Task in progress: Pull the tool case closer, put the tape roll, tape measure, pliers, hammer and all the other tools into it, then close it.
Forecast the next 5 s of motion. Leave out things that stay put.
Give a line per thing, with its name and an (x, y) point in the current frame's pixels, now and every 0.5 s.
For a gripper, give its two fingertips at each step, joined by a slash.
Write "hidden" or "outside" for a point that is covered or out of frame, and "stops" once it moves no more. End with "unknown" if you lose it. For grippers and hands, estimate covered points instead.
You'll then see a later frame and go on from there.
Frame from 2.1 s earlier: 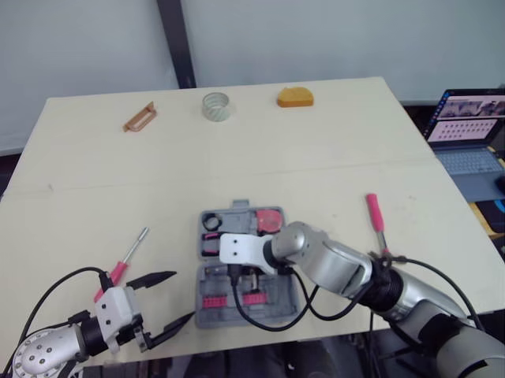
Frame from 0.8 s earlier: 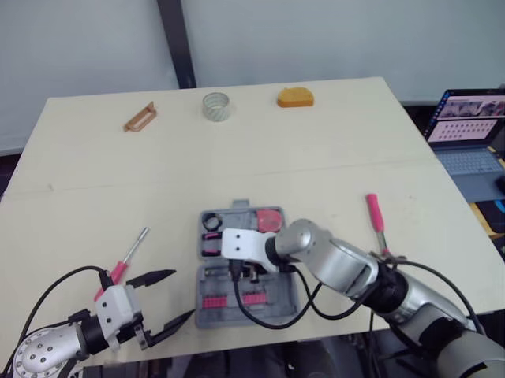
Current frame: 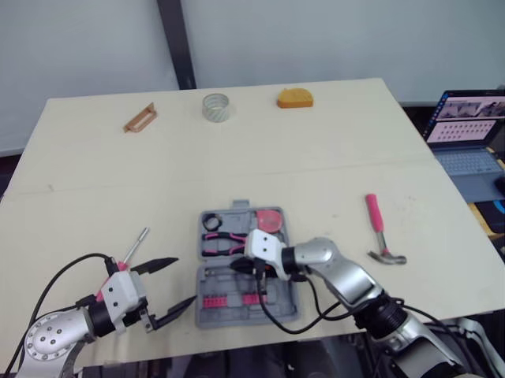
left gripper: (178, 258)/(196, 296) (178, 257)/(196, 294) (177, 255)/(195, 292) (177, 254)/(195, 291) (178, 253)/(196, 290) (179, 252)/(196, 288) (180, 251)/(197, 287) (180, 252)/(197, 288) (183, 251)/(199, 288) (185, 250)/(202, 287) (187, 250)/(204, 286)
right gripper: (231, 264)/(230, 267) (231, 265)/(230, 268) (230, 266)/(230, 269) (230, 268)/(229, 271) (229, 270)/(228, 273) (232, 269)/(231, 272) (236, 268)/(235, 271) (238, 268)/(237, 271) stops

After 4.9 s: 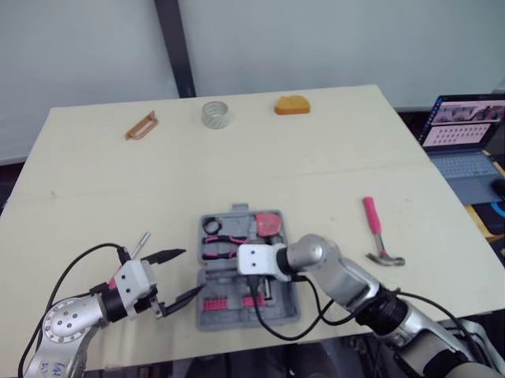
pink-handled screwdriver: (122, 272) (121, 272) (123, 269) (124, 267) (122, 267) (123, 267) (123, 267) (125, 266) (128, 263) stops
left gripper: (186, 250)/(204, 286) (188, 250)/(205, 287) (182, 247)/(200, 282) (87, 250)/(119, 267) (9, 275)/(51, 278) (24, 269)/(65, 275) (147, 231)/(172, 257) (227, 207)/(242, 247) (244, 206)/(256, 247) (258, 204)/(268, 248) (261, 203)/(273, 245)
right gripper: (240, 269)/(239, 272) (240, 269)/(239, 272) (264, 235)/(263, 239) (387, 227)/(368, 242) (456, 234)/(426, 240) (454, 233)/(424, 239) (418, 235)/(394, 240) (398, 236)/(378, 242) (399, 239)/(381, 244) (401, 242)/(384, 246) (402, 244)/(380, 250)

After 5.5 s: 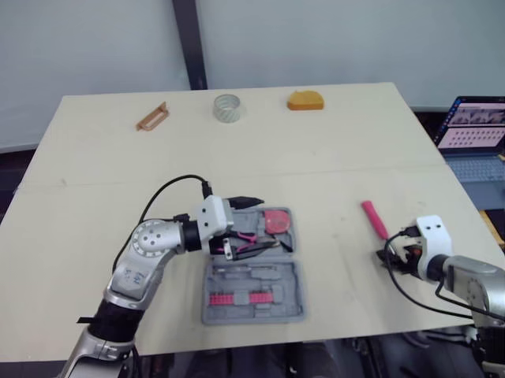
pink-handled hammer: (387, 235) (384, 236) (339, 237) (284, 250) (250, 270) (247, 274) (244, 278) (244, 280) stops
pink-handled screwdriver: (130, 261) (130, 262) (128, 263) (127, 264) (126, 264) (122, 267) stops
left gripper: (264, 202)/(277, 243) (261, 202)/(272, 244) (223, 228)/(235, 268) (186, 252)/(200, 291) (168, 264)/(185, 303) (170, 268)/(186, 307) (172, 268)/(187, 308) stops
right gripper: (402, 247)/(377, 253) (395, 249)/(387, 253) (355, 242)/(351, 248) (303, 249)/(301, 255) (268, 265)/(267, 272) (264, 269)/(264, 275) (261, 274)/(260, 280) (261, 275)/(260, 282) (261, 277)/(260, 284) (261, 278)/(260, 287) (263, 275)/(261, 295)

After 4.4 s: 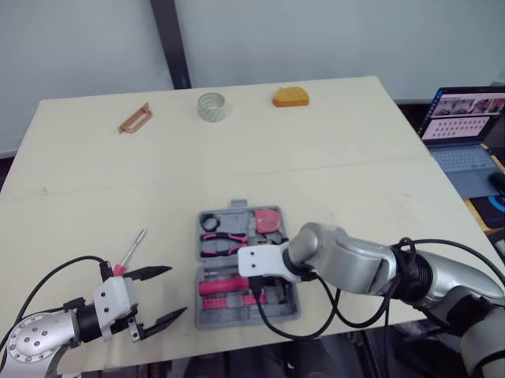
left gripper: (172, 268)/(188, 307) (174, 270)/(190, 309) (176, 269)/(190, 309) (177, 262)/(191, 301) (177, 262)/(191, 301) (177, 262)/(192, 300) (177, 261)/(193, 300) stops
right gripper: (261, 279)/(260, 285) (262, 275)/(261, 293) (248, 270)/(241, 288) (236, 276)/(235, 280) (238, 276)/(238, 280) (238, 277)/(238, 281) (238, 279)/(238, 282) (238, 281)/(238, 284) stops

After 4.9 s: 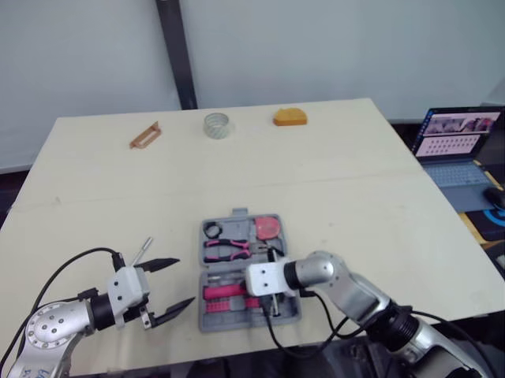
clear tester screwdriver: (239, 276) (239, 274) (236, 273) (235, 272) (234, 272) (235, 272) (241, 269) (246, 268) stops
pink-handled hammer: (249, 289) (249, 287) (247, 285) (246, 284) (245, 284) (246, 284) (252, 282) (257, 281) stops
pink-handled screwdriver: (126, 276) (125, 274) (121, 273) (119, 272) (118, 272) (120, 271) (127, 266) (134, 261) stops
left gripper: (180, 259)/(195, 297) (180, 257)/(195, 294) (138, 247)/(161, 275) (70, 256)/(102, 276) (35, 265)/(71, 281) (32, 260)/(69, 276) (39, 255)/(76, 272) (43, 256)/(79, 272) (47, 252)/(83, 269) (51, 250)/(86, 267) (54, 250)/(88, 266)
right gripper: (239, 283)/(239, 287) (244, 283)/(244, 287) (314, 246)/(304, 268) (380, 228)/(359, 245) (390, 222)/(367, 238) (383, 219)/(361, 235) (380, 219)/(357, 236) (379, 222)/(357, 239) (379, 224)/(357, 241) (379, 224)/(357, 241) (371, 215)/(351, 233)

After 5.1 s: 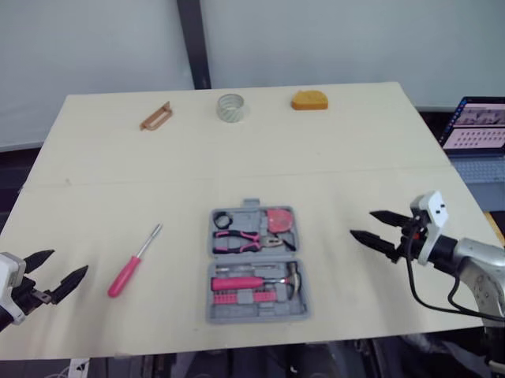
pink-handled screwdriver: (134, 261) (137, 259) (138, 258) (141, 256) (144, 255) (175, 262) (211, 275) (242, 287) (252, 293) (259, 300) (260, 301)
left gripper: (54, 250)/(88, 265) (93, 255)/(121, 272) (119, 256)/(145, 271) (127, 253)/(149, 266) (139, 254)/(149, 261) (169, 259)/(175, 270) (199, 269)/(204, 284) (227, 279)/(230, 295) (240, 284)/(243, 300) (247, 293)/(251, 308) (248, 295)/(252, 309)
right gripper: (369, 213)/(350, 231) (317, 219)/(309, 253) (295, 223)/(290, 263) (294, 223)/(289, 263) (298, 224)/(294, 264) (317, 237)/(317, 277) (325, 248)/(327, 290) (332, 258)/(335, 302) (336, 263)/(344, 310) stops

